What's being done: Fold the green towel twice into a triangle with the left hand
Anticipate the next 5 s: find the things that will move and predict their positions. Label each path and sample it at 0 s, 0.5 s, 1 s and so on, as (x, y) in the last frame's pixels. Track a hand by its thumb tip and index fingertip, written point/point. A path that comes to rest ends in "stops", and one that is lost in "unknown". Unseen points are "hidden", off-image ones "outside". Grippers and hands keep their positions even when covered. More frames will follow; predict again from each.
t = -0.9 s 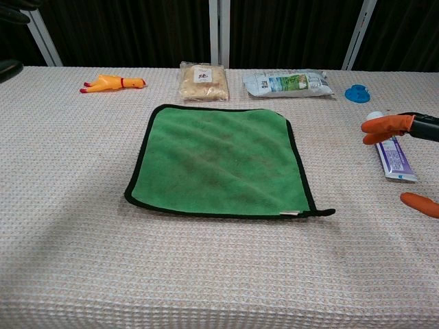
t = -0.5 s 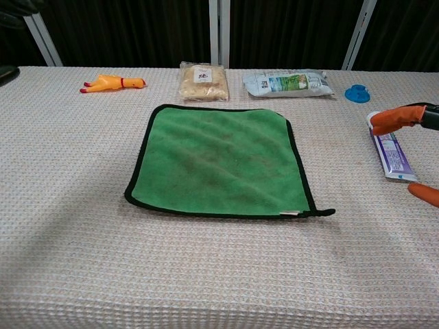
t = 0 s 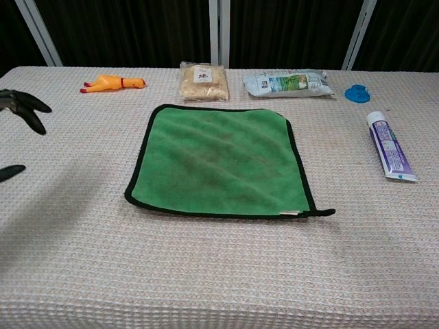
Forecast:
green and grey towel: (219, 164) (219, 164) (219, 164) (219, 163) (170, 172) (163, 180) (180, 178) (188, 170) (194, 166) stops
left hand: (25, 167)/(45, 134) (93, 206)/(112, 175) (123, 206)/(132, 188) (141, 200)/(141, 191) (55, 184)/(54, 175) (69, 169)/(68, 162) (146, 126)/(154, 118) (201, 122)/(206, 114) (232, 128)/(236, 121) (236, 134)/(245, 127) (210, 132)/(228, 116)

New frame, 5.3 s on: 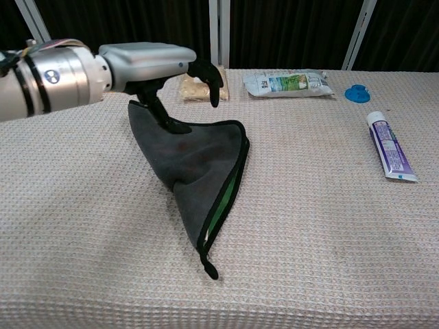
green and grey towel: (195, 165) (195, 165) (195, 165) (195, 166) (196, 176) (195, 178) (189, 163) (185, 151) (181, 146) stops
left hand: (191, 130)/(215, 106) (173, 213)/(206, 189) (184, 251)/(216, 223) (189, 256)/(208, 235) (203, 271)/(208, 260) (204, 243)/(207, 232) (188, 150)/(192, 141) (174, 103)/(177, 95) (153, 99)/(158, 92) (138, 107)/(143, 100) (111, 97)/(109, 67)

